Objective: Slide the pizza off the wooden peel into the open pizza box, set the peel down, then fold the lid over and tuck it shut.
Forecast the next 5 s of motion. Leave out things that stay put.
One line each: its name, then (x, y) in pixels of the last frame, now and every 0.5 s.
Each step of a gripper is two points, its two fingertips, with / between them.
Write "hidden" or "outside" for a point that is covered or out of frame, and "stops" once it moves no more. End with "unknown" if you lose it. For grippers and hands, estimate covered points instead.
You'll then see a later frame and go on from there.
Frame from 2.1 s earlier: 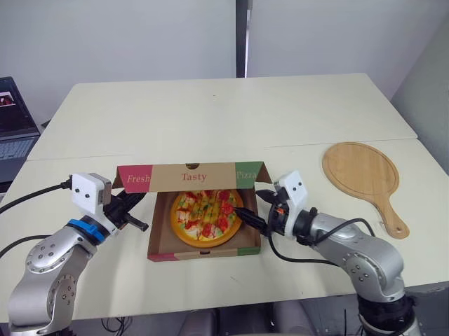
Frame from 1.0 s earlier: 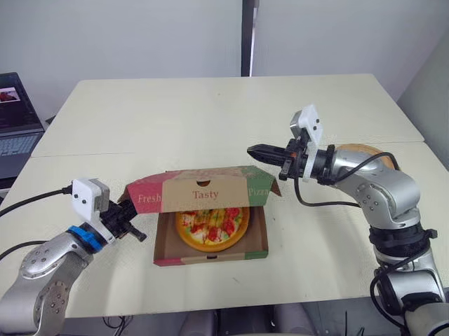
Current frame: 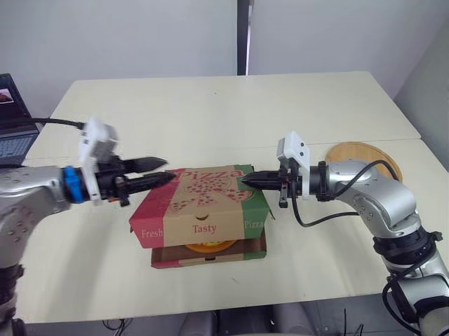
left gripper: (168, 162)/(176, 175) (189, 185)/(190, 188) (200, 193)/(201, 197) (204, 201)/(204, 204) (204, 200)/(204, 203) (203, 200)/(203, 203) (203, 201)/(203, 203) (203, 200)/(203, 203) (202, 198)/(202, 201) (200, 197)/(200, 200) (198, 198)/(199, 200)
right gripper: (241, 181)/(241, 178) (282, 190)/(283, 188) (257, 213)/(258, 210) (273, 218)/(274, 216) (259, 235)/(259, 208) (251, 244)/(252, 204) (254, 245)/(257, 204) (256, 241)/(259, 208) (258, 232)/(259, 220) (256, 232)/(257, 225) (265, 235)/(266, 226)

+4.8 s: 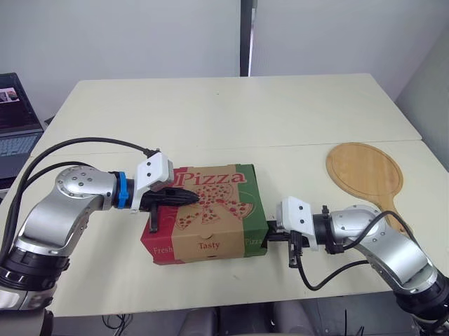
left gripper: (199, 197)/(199, 200) (198, 199)/(199, 202) (199, 198)/(199, 201) (203, 203)/(203, 206) (202, 211)/(202, 213) (201, 214)/(201, 217) (185, 200)/(185, 202) (157, 218)/(157, 221) (159, 226)/(159, 228) (177, 228)/(177, 231) (151, 201)/(152, 203)
right gripper: (255, 236)/(257, 227) (280, 234)/(281, 225) (253, 251)/(254, 213) (247, 243)/(249, 205) (243, 246)/(247, 211) (251, 239)/(256, 204) (232, 227)/(233, 218) (223, 224)/(224, 221) (221, 224)/(221, 222) (223, 229)/(224, 226) (243, 201)/(244, 198)

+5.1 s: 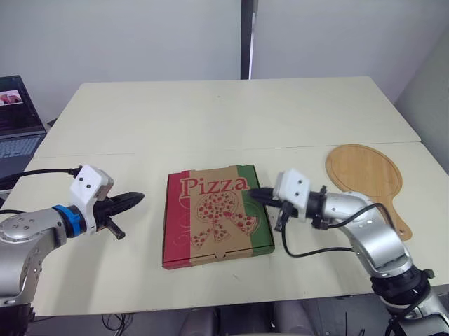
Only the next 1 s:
cardboard pizza box: (215, 217) (223, 215) (229, 206)
left gripper: (144, 194)/(145, 196) (175, 203)/(176, 206) (183, 193)/(184, 196)
right gripper: (248, 194)/(249, 191) (269, 210)/(270, 207) (276, 204)/(277, 201)

